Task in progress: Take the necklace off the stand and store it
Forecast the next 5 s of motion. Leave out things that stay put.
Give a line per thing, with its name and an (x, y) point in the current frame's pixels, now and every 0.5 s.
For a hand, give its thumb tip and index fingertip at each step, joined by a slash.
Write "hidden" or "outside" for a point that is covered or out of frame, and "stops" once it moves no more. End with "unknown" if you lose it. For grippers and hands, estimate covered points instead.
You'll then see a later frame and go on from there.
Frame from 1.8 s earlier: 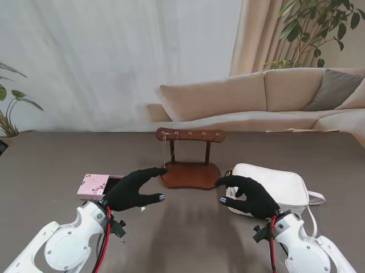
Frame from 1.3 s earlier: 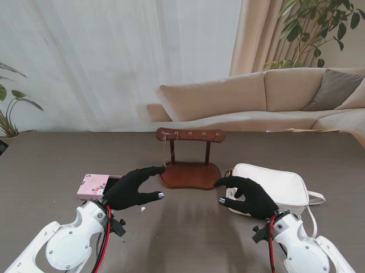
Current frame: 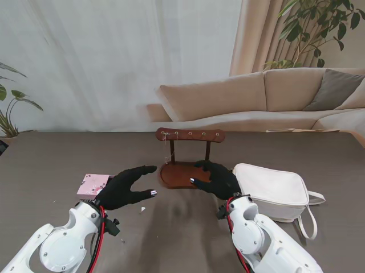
left hand: (156, 193)/(157, 168) (155, 193)/(156, 168) (154, 193)/(154, 167) (156, 193)/(156, 168) (157, 193)/(158, 168) (157, 193)/(158, 169) (157, 193)/(158, 170) (158, 193)/(158, 171) (159, 194)/(159, 173) stops
right hand: (190, 180)/(194, 165) (181, 174)/(187, 159) (172, 168)/(180, 152) (165, 162)/(176, 146) (165, 158)/(173, 151) (164, 154)/(170, 152) (166, 154)/(169, 151) (165, 153)/(171, 149) (163, 156)/(170, 148) (163, 158)/(172, 148) (163, 158)/(173, 149)

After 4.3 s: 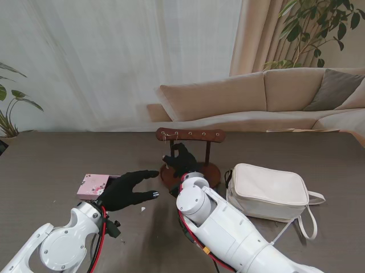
left hand: (159, 195)/(159, 173) (159, 195)/(160, 174) (161, 195)/(161, 175) (161, 195)/(161, 175) (158, 194)/(158, 174) (155, 193)/(155, 173) (151, 192)/(151, 172) (150, 192)/(149, 173) (151, 193)/(151, 175) stops
right hand: (163, 158)/(172, 148) (163, 159)/(173, 149) (164, 157)/(173, 148) (164, 156)/(166, 150) (166, 154)/(166, 149) (168, 152)/(169, 147) (170, 149)/(171, 145) (170, 144)/(172, 140) (172, 139)/(175, 135) (173, 133)/(175, 130) (170, 130)/(172, 127)

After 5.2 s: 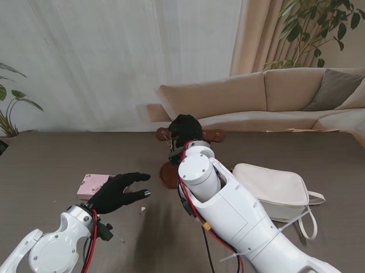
thin pendant necklace: (171, 142) (167, 139) (164, 136) (161, 128) (161, 122) (163, 120) (172, 133) (181, 146) (187, 156) (187, 168) (184, 176)
left hand: (151, 193)/(151, 176) (150, 193)/(150, 177) (151, 194)/(151, 179) (151, 193)/(151, 179) (151, 193)/(152, 180) (152, 194)/(152, 181) (150, 194)/(149, 180) (148, 194)/(146, 180) (134, 194)/(133, 176) (113, 193)/(115, 165) (99, 194)/(106, 161)
right hand: (169, 129)/(171, 126) (164, 127)/(165, 124) (160, 121)/(163, 118) (157, 113)/(159, 111) (156, 106)/(158, 104) (160, 105)/(162, 102) (171, 116)/(173, 113) (182, 127)/(185, 123) (187, 138)/(190, 134) (187, 151)/(189, 146) (184, 161)/(187, 156)

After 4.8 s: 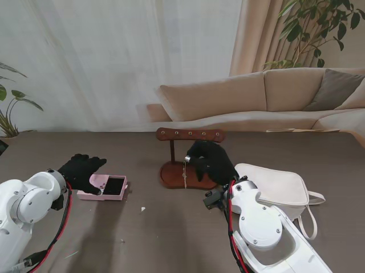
thin pendant necklace: (185, 174) (183, 179) (186, 179) (186, 180) (186, 179) (186, 180) (186, 180) (184, 181) (181, 180) (175, 181) (171, 183)
pink floral sliding jewelry box: (102, 187) (102, 187) (102, 187) (102, 189) (102, 190) (102, 190) (104, 188) (107, 194) (115, 197) (134, 193) (151, 194)
left hand: (102, 193)/(107, 160) (94, 195)/(104, 163) (98, 196)/(108, 165) (98, 200)/(110, 170) (97, 203)/(110, 173) (98, 205)/(109, 175) (102, 203)/(108, 172) (105, 210)/(111, 178) (112, 215)/(120, 180) (128, 212)/(137, 175) (142, 213)/(153, 175)
right hand: (185, 159)/(188, 154) (184, 164)/(186, 159) (186, 164)/(188, 159) (187, 164)/(189, 160) (187, 165)/(189, 160) (187, 165)/(188, 161) (186, 165)/(188, 161) (185, 165)/(187, 161) (181, 165)/(183, 161) (176, 165)/(178, 160) (170, 166)/(173, 161)

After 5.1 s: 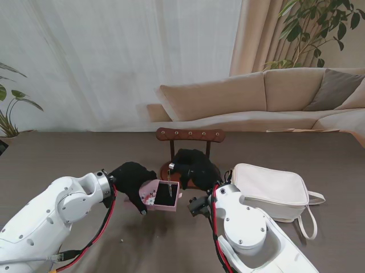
right hand: (169, 166)/(172, 162) (169, 173)/(171, 169) (173, 179)/(173, 173) (172, 183)/(172, 177) (172, 184)/(171, 179) (174, 186)/(171, 179) (177, 187)/(169, 175) (178, 182)/(174, 171) (180, 178)/(179, 166) (175, 179)/(180, 171) (174, 178)/(181, 171)

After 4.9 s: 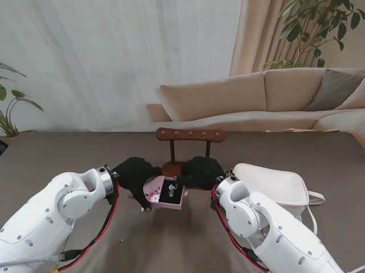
thin pendant necklace: (172, 189) (170, 191) (169, 192) (169, 192) (168, 189) (168, 187) (166, 185) (164, 184) hidden hidden hidden
pink floral sliding jewelry box: (160, 192) (157, 193) (156, 194) (157, 193) (156, 191) (156, 190) (154, 188) (150, 187) (147, 186) (145, 186) (144, 189)
right hand: (175, 179)/(181, 172) (172, 178)/(179, 168) (171, 180)/(178, 172) (171, 180)/(177, 173) (176, 177)/(180, 170) (176, 184)/(180, 176) (173, 190)/(177, 181) (166, 193)/(170, 184) (159, 194)/(163, 186) (164, 190)/(168, 183) (184, 180)/(187, 175)

